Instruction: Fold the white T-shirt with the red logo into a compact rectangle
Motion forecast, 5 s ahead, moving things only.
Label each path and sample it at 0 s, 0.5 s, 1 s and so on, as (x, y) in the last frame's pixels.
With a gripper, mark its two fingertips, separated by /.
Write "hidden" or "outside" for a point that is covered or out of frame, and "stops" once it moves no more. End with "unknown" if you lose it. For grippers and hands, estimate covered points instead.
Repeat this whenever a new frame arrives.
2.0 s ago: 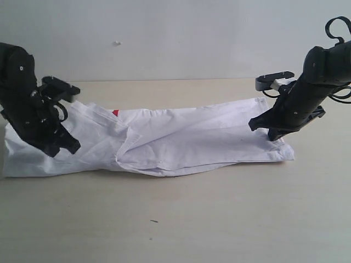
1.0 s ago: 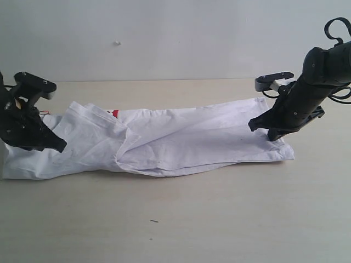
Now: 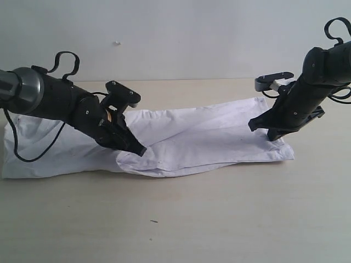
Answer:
white T-shirt with red logo: (149, 140) (149, 140) (146, 141) (145, 141) (146, 144) (149, 147) (149, 147) (149, 147) (149, 147) (152, 146) (167, 140)
robot's left gripper: (126, 144)/(126, 145) (60, 138)/(60, 138) (33, 171)/(33, 172) (15, 151)/(15, 151) (13, 148)/(13, 149) (10, 135)/(29, 134) outside/(11, 121) (1, 146)/(22, 131) (7, 147)/(27, 133) (25, 136)/(26, 135) (76, 87)/(77, 86)
robot's right gripper: (271, 139)/(271, 139) (270, 139)/(270, 139) (269, 139)/(270, 139) (263, 137)/(274, 136) (272, 152)/(273, 152) (279, 132)/(291, 132) (285, 119)/(300, 118) (285, 119)/(300, 118) (284, 118)/(300, 118) (284, 118)/(300, 117) (286, 106)/(302, 106)

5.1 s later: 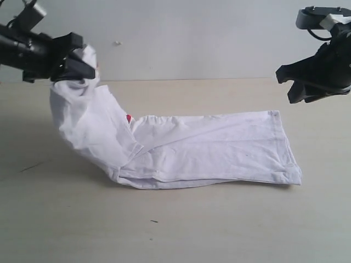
white T-shirt with red logo: (170, 139) (203, 147) (207, 151) (207, 151) (207, 151) (207, 151) (208, 148) (260, 129) (296, 129) (296, 138) (288, 138)
robot's left gripper: (95, 75)/(96, 74) (214, 88)/(222, 88) (201, 85)/(228, 84) (123, 42)/(145, 42) (111, 63)/(132, 63) (108, 78)/(128, 79) (108, 79)/(128, 80) (108, 80)/(128, 81) (110, 80)/(130, 81) (111, 81)/(129, 83) (103, 83)/(103, 83)
robot's right gripper: (287, 99)/(303, 98) (287, 85)/(306, 86) (280, 103)/(300, 104) (241, 130)/(263, 132) (231, 124)/(252, 124) (231, 132)/(250, 131) (240, 106)/(240, 106) (300, 68)/(300, 68) outside (302, 88)/(308, 87) (277, 132)/(277, 132)

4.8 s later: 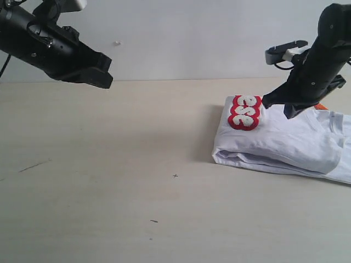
white T-shirt with red logo: (296, 138) (276, 138) (226, 151) (216, 153) (216, 153) (217, 151) (218, 149) (219, 146) (268, 140) (305, 145) (316, 146)
robot's left gripper: (111, 83)/(111, 83) (96, 74)/(96, 74) (88, 57)/(88, 57) (57, 27)/(58, 27) (57, 30)/(58, 31) (56, 26)/(56, 26) stops
robot's right gripper: (286, 116)/(286, 116) (244, 141)/(244, 141) (188, 156)/(188, 156) (208, 99)/(224, 94) (243, 126)/(267, 125) (236, 137)/(258, 134) (245, 137)/(247, 137) (249, 99)/(251, 98) (314, 75)/(316, 74) outside outside

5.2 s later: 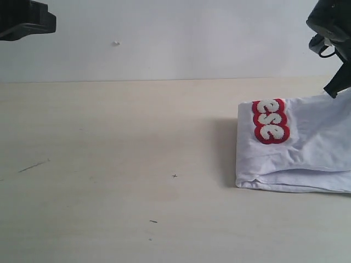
white T-shirt with red logo: (320, 146) (320, 151) (315, 151) (233, 152) (175, 167) (175, 167) (170, 167) (161, 167) (161, 167) (160, 166) (163, 164)
robot's left gripper: (56, 23)/(57, 23) (58, 26)/(58, 26) (58, 26)/(58, 26) (57, 24)/(57, 25) (58, 26)/(59, 26) (75, 58)/(75, 58) (123, 194)/(124, 195) (115, 194)/(115, 195) (103, 143)/(104, 143) (101, 134)/(102, 134) (102, 131)/(102, 131)
robot's right gripper: outside outside (274, 147)/(274, 147) (197, 152)/(197, 152) (125, 158)/(126, 157) (192, 108)/(193, 108) (227, 128)/(236, 127) (212, 152)/(233, 152) (201, 147)/(224, 148) (198, 153)/(222, 154) (205, 148)/(208, 148)

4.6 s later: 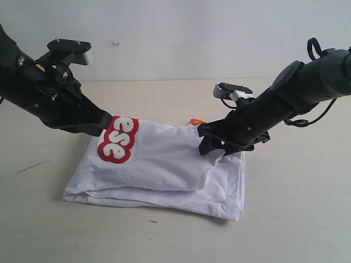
white T-shirt with red logo: (160, 166) (163, 163) (190, 162) (236, 167) (251, 172) (250, 171) (249, 169) (248, 167) (248, 168) (247, 170) (234, 173)
robot's left gripper: (101, 134)/(102, 134) (102, 130)/(102, 130) (103, 124)/(103, 124) (103, 124)/(104, 124) (199, 181)/(199, 181) (265, 212)/(265, 212) (219, 191)/(219, 191) (199, 139)/(199, 139) (207, 168)/(207, 168) (168, 114)/(168, 114) (113, 75)/(113, 75)
robot's right gripper: (199, 153)/(221, 154) (203, 146)/(206, 146) (231, 93)/(234, 93) (308, 127)/(312, 125) (316, 135)/(319, 133) (304, 140)/(308, 139) (294, 137)/(298, 135) (311, 132)/(315, 130) (311, 133)/(325, 126) (267, 151)/(273, 149) (196, 163)/(196, 163)

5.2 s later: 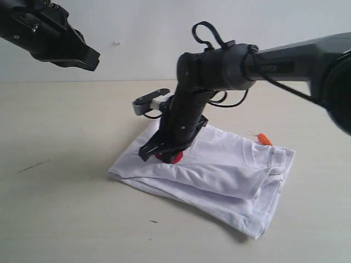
white T-shirt with red logo: (210, 175) (196, 176) (196, 176) (195, 173) (187, 168) (178, 164) (175, 162) (154, 168) (140, 175) stops
robot's left gripper: (98, 66)/(99, 66) (99, 99)/(100, 99) (134, 174)/(134, 175) (112, 212)/(112, 213) (105, 168)/(106, 168) (122, 167)/(122, 167) (127, 169)/(127, 169) (99, 186)/(100, 187) (81, 141)/(81, 141) (77, 116)/(77, 116) (77, 115)/(77, 115)
robot's right gripper: (164, 165)/(164, 165) (166, 135)/(166, 135) (245, 165)/(245, 165) (235, 158)/(235, 158) (190, 137)/(190, 137) (255, 118)/(255, 117) (229, 134)/(229, 133) (241, 124)/(245, 123) (212, 140)/(231, 136) (187, 166)/(213, 165) (187, 174)/(213, 172)

